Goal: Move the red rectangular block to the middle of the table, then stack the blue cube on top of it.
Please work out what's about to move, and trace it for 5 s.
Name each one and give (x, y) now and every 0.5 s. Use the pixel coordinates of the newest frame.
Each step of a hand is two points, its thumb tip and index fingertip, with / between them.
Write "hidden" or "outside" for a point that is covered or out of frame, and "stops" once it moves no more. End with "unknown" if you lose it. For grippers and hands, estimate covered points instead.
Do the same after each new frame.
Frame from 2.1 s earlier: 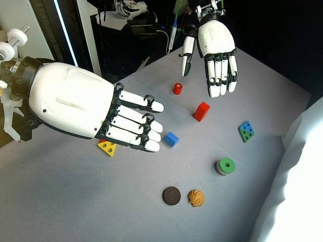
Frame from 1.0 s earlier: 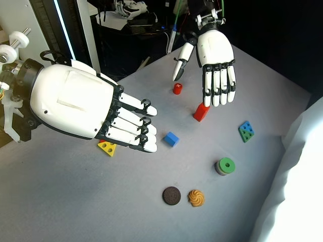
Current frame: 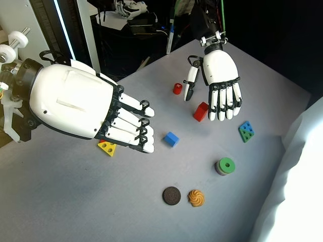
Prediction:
left robot hand: (121, 90)/(153, 113) (121, 91)/(153, 113) (120, 91)/(153, 113) (120, 91)/(152, 113) (120, 90)/(152, 113) (120, 89)/(152, 112) (120, 89)/(152, 112) (120, 89)/(152, 112) (112, 96)/(152, 111) stops
right robot hand: (186, 100)/(211, 120) (184, 103)/(209, 122) (186, 106)/(208, 124) (187, 109)/(207, 126) (189, 111)/(208, 127) (195, 110)/(209, 126) (200, 107)/(212, 120) (200, 107)/(212, 120) (194, 109)/(215, 125) (189, 110)/(211, 126) (188, 110)/(212, 126)

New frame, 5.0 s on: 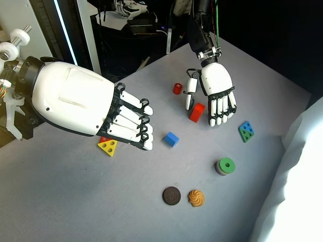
red rectangular block: (197, 112) (197, 112) (197, 112) (196, 112) (196, 112) (196, 112) (196, 111) (197, 113) (200, 114) (195, 117) (189, 120)
left robot hand: (111, 97)/(152, 111) (111, 97)/(152, 111) (111, 97)/(153, 111) (111, 97)/(153, 111) (111, 97)/(153, 112) (111, 97)/(152, 112) (111, 97)/(152, 112) (110, 99)/(151, 113) (109, 103)/(148, 117) stops
right robot hand: (188, 110)/(212, 126) (182, 110)/(208, 127) (183, 109)/(207, 126) (184, 109)/(204, 125) (184, 111)/(203, 125) (186, 112)/(201, 124) (190, 111)/(199, 121) (191, 112)/(201, 122) (193, 114)/(203, 125) (188, 117)/(198, 127) (183, 119)/(192, 130)

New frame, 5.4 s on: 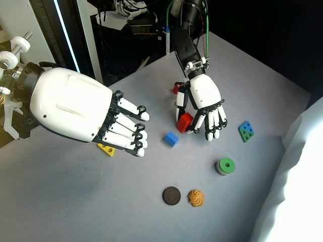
left robot hand: (109, 103)/(148, 117) (111, 105)/(151, 124) (111, 108)/(153, 131) (108, 116)/(157, 134) (133, 123)/(171, 135) (159, 129)/(185, 136) (167, 133)/(191, 140) (167, 136)/(191, 145) (165, 136)/(184, 146) (166, 136)/(180, 143) (166, 136)/(178, 141)
right robot hand: (179, 122)/(188, 133) (176, 124)/(195, 138) (174, 125)/(203, 143) (179, 119)/(214, 137) (185, 103)/(224, 121) (192, 87)/(234, 105) (193, 82)/(233, 98) (196, 81)/(234, 95) (198, 81)/(237, 94) stops

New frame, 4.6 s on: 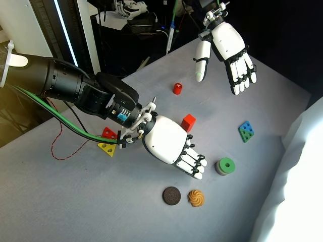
left robot hand: (166, 136)/(179, 142) (167, 136)/(178, 141) (167, 136)/(178, 141) (196, 119)/(207, 124) (195, 114)/(207, 118) (195, 109)/(207, 112) (196, 107)/(207, 111) (193, 108)/(205, 113) (194, 107)/(206, 111) (194, 108)/(206, 112) (192, 109)/(211, 115)
right robot hand: (199, 81)/(236, 94) (200, 82)/(235, 94) (201, 81)/(236, 94) (203, 81)/(237, 94) (203, 81)/(237, 94) (204, 82)/(238, 94) (204, 81)/(238, 94) (205, 81)/(239, 94) stops

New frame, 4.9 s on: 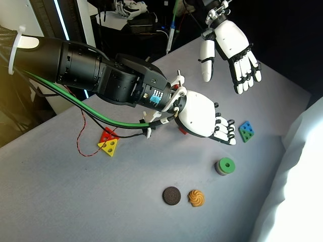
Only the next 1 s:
left robot hand: (192, 109)/(207, 114) (190, 107)/(226, 119) (161, 117)/(205, 133)

